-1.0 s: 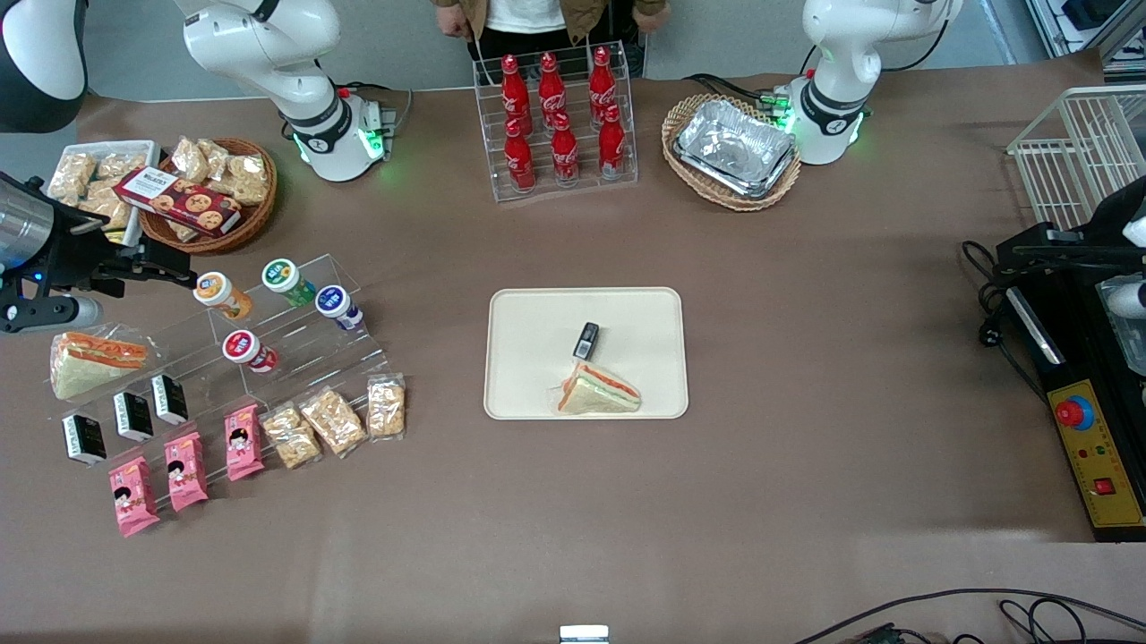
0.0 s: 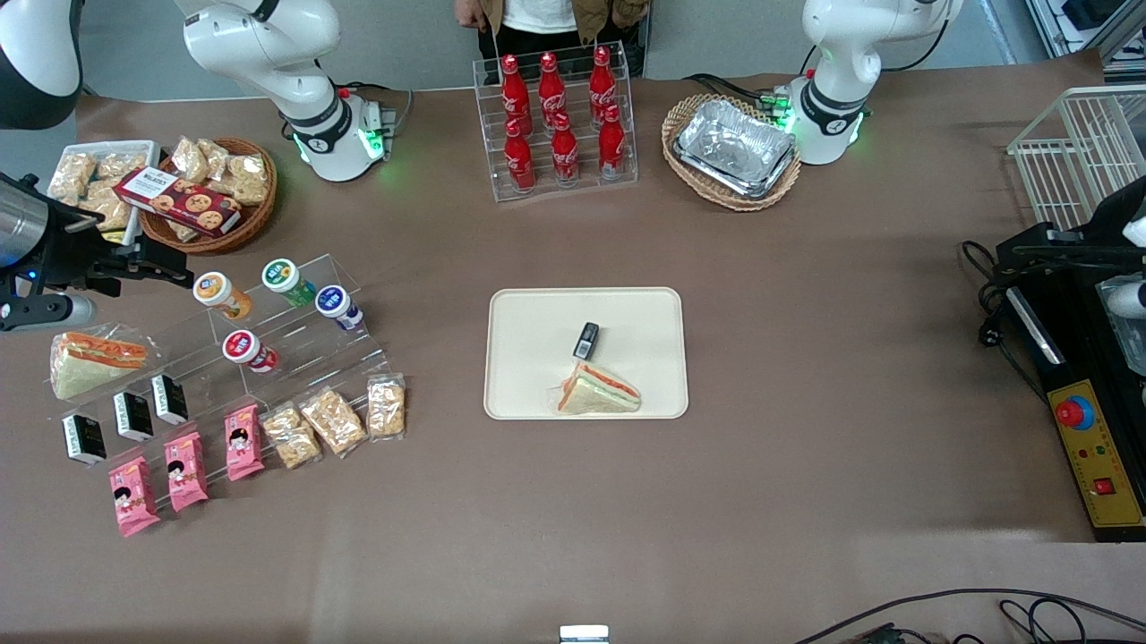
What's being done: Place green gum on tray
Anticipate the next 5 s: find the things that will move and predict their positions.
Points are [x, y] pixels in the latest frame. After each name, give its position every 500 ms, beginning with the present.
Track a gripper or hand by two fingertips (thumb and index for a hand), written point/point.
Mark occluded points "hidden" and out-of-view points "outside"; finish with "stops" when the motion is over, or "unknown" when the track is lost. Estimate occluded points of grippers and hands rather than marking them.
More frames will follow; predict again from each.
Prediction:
green gum bottle with white lid: [288, 281] [288, 281] [288, 281] [288, 281] [288, 281] [288, 281] [288, 281] [250, 267] [250, 245] [310, 227] [414, 242]
human hand on the left: [480, 20]/[475, 27] [480, 21]/[475, 28] [479, 21]/[473, 28] [470, 20]/[465, 28] [439, 25]/[432, 33] [410, 34]/[401, 41] [439, 20]/[432, 27] [439, 16]/[432, 23] [436, 21]/[428, 28] stops
human hand on the right: outside outside outside [605, 33]/[610, 42] [564, 28]/[571, 37] [567, 17]/[573, 26] [582, 5]/[587, 11] [625, 18]/[632, 25] [616, 12]/[623, 19] [614, 7]/[619, 13] [598, 12]/[604, 18]
gripper: [124, 288]/[189, 280] [133, 260]/[196, 251] [200, 266]/[256, 255] [236, 274]/[288, 264] [258, 278]/[307, 268] [266, 276]/[311, 268] [273, 277]/[302, 271] [230, 261]/[262, 252] [168, 221]/[206, 211] [246, 206]/[283, 197] [393, 224]/[428, 219]

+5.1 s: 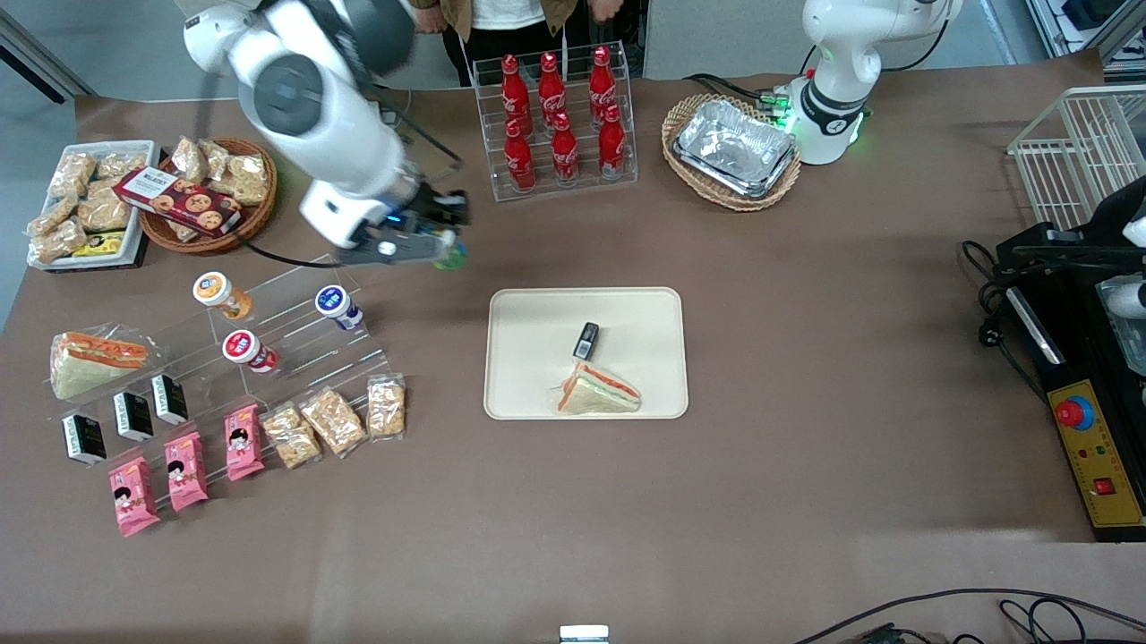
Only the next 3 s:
green gum bottle with white lid: [444, 250] [507, 283] hidden hidden hidden [514, 318] [514, 318]
human hand on the left: [442, 27]/[433, 34] [446, 32]/[439, 41] [444, 32]/[439, 41] [445, 34]/[440, 42] [455, 43]/[450, 52] [465, 41]/[460, 50] [498, 30]/[492, 39]
human hand on the right: [593, 14]/[598, 21] [563, 29]/[570, 38] [576, 28]/[582, 37] [573, 24]/[579, 33] [577, 19]/[582, 28] [589, 15]/[594, 22] [609, 9]/[614, 16]
gripper: [423, 232]/[458, 228] [496, 271]/[526, 270] [507, 297]/[535, 296] [505, 311]/[532, 310] [490, 317]/[536, 317] [407, 319]/[461, 315] [296, 282]/[360, 278]

